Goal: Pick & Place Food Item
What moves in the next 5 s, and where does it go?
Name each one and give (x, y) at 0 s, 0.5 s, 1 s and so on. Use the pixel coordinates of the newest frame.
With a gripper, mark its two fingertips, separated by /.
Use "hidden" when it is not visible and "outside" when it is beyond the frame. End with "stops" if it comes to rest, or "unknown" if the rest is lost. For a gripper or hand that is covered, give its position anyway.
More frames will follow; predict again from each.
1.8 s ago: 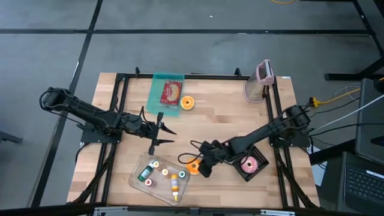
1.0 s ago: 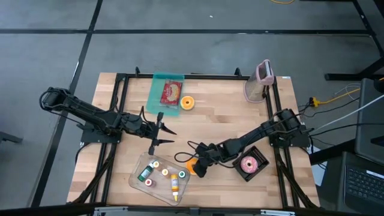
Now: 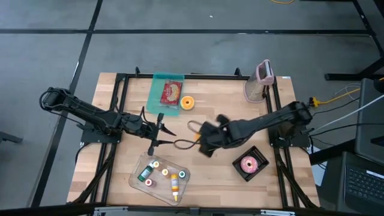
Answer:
orange donut: (203, 139) hidden hidden (247, 162) (246, 164) stops
robot's left gripper: (176, 136)/(174, 143) (176, 136)/(175, 143) (176, 137)/(174, 143) (176, 137)/(174, 143) (176, 137)/(174, 143) (176, 137)/(174, 143) (176, 137)/(174, 143) (176, 137)/(174, 143) (174, 124)/(174, 131) (146, 128)/(143, 135) (142, 147)/(138, 154)
robot's right gripper: (205, 135)/(205, 134) (237, 143)/(237, 143) (246, 162)/(246, 162) (251, 163)/(251, 163) (250, 165)/(251, 165) (250, 165)/(253, 163) (249, 164)/(256, 158) (236, 149)/(244, 143) (217, 120)/(225, 114) (212, 113)/(219, 107) (209, 115)/(216, 108)

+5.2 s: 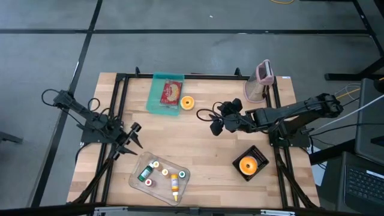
robot's left gripper: (143, 149)/(138, 155) (147, 151)/(144, 155) (148, 152)/(145, 157) (149, 152)/(145, 157) (149, 152)/(145, 157) (141, 157)/(137, 161) (130, 150)/(126, 155) (136, 154)/(132, 158) stops
robot's right gripper: (209, 115)/(216, 108) (208, 115)/(215, 108) (204, 111)/(211, 105) (191, 104)/(198, 100) (191, 98)/(198, 94) (191, 98)/(198, 94) (190, 99)/(197, 94) (189, 101)/(196, 96) (190, 101)/(197, 96) (188, 104)/(194, 100) (191, 103)/(192, 102)

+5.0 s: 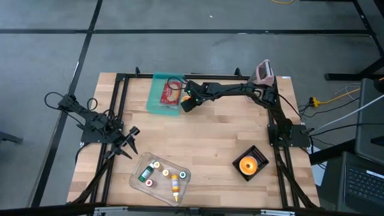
yellow donut: (187, 103) (197, 107) (206, 111) (219, 126) (236, 153) (246, 165) stops
robot's left gripper: (137, 155)/(132, 159) (137, 155)/(132, 159) (136, 156)/(132, 160) (136, 156)/(132, 160) (136, 156)/(132, 160) (137, 155)/(132, 160) (136, 155)/(132, 159) (136, 155)/(132, 159) (136, 155)/(132, 159) (136, 155)/(132, 160) (113, 157)/(107, 160)
robot's right gripper: (191, 103)/(192, 102) (195, 105)/(195, 105) (205, 106)/(205, 106) (225, 128)/(225, 128) (243, 157)/(243, 157) (249, 168)/(249, 168) (250, 168)/(250, 168) (251, 169)/(251, 169) (250, 169)/(255, 166) (251, 163)/(260, 158) (231, 143)/(238, 133)

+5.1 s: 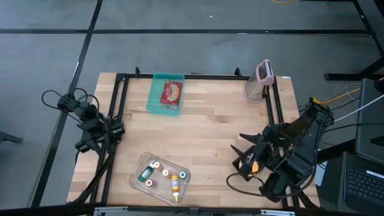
robot's left gripper: (110, 155)/(103, 158) (105, 154)/(99, 158) (111, 157)/(105, 160) (112, 160)/(105, 163) (121, 161)/(115, 164) (131, 158)/(126, 163) (145, 152)/(141, 157) stops
robot's right gripper: (231, 144)/(238, 134) (233, 147)/(239, 135) (238, 211)/(234, 193) (238, 213)/(228, 199) (253, 172)/(245, 160) (255, 171)/(247, 161) (249, 168)/(242, 159) (252, 169)/(245, 160) (276, 168)/(266, 159) (277, 165)/(266, 156) (267, 169)/(258, 161)

